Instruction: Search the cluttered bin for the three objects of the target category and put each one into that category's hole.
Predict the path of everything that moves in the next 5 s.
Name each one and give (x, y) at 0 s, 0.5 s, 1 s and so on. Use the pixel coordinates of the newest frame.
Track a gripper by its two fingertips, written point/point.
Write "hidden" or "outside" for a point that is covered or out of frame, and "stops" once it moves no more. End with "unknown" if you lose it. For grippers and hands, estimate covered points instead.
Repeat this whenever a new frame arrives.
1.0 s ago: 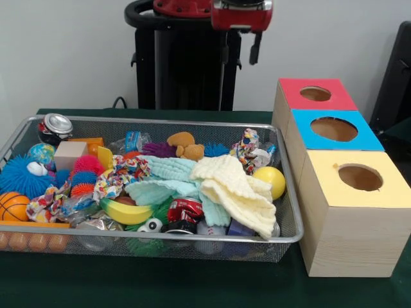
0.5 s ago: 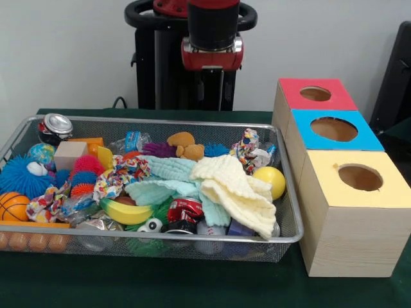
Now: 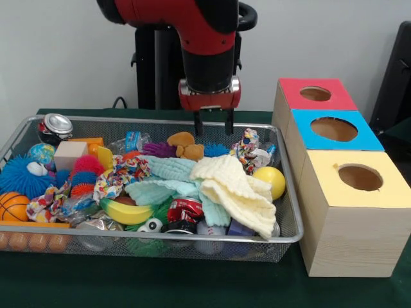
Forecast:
white crumpled paper: (259, 158) (259, 160) (259, 160) (259, 160) (259, 160) (255, 160) (249, 169) (247, 173) (247, 173) (251, 175) (251, 172)
gripper: (222, 133)/(201, 135) (229, 161)/(208, 164) (228, 161)/(207, 164) (236, 144)/(214, 148) (266, 143)/(247, 147) (268, 151)/(248, 156) (262, 166)/(242, 170) (260, 170)/(240, 174) (260, 170)/(240, 174) (248, 174)/(248, 174) (249, 174)/(249, 174)

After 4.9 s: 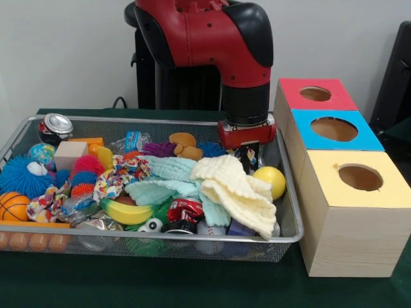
multicolored crumpled paper: (243, 156) (239, 143) (228, 130) (228, 141) (238, 156) (243, 166) (247, 173) (249, 162) (250, 156) stops
white crumpled paper: (251, 175) (251, 163) (239, 147) (238, 162) (246, 179) (244, 193) (240, 196) hidden hidden hidden hidden
pale yellow cloth: (235, 192) (235, 192) (235, 192) (235, 195) (237, 201) (238, 205) (239, 208) (239, 207) (239, 205) stops
yellow ball: (268, 184) (268, 184) (268, 184) (268, 184) (269, 183) (269, 183) (268, 183) (258, 184) (254, 184) stops
gripper: (248, 174)/(248, 174) (250, 159)/(250, 159) (236, 138)/(236, 138) (236, 156)/(236, 156) (243, 175)/(243, 175) (241, 187)/(241, 187) (243, 206)/(226, 211) (239, 213)/(212, 220) (233, 209)/(206, 216) (209, 189)/(181, 195) (200, 165)/(174, 171)

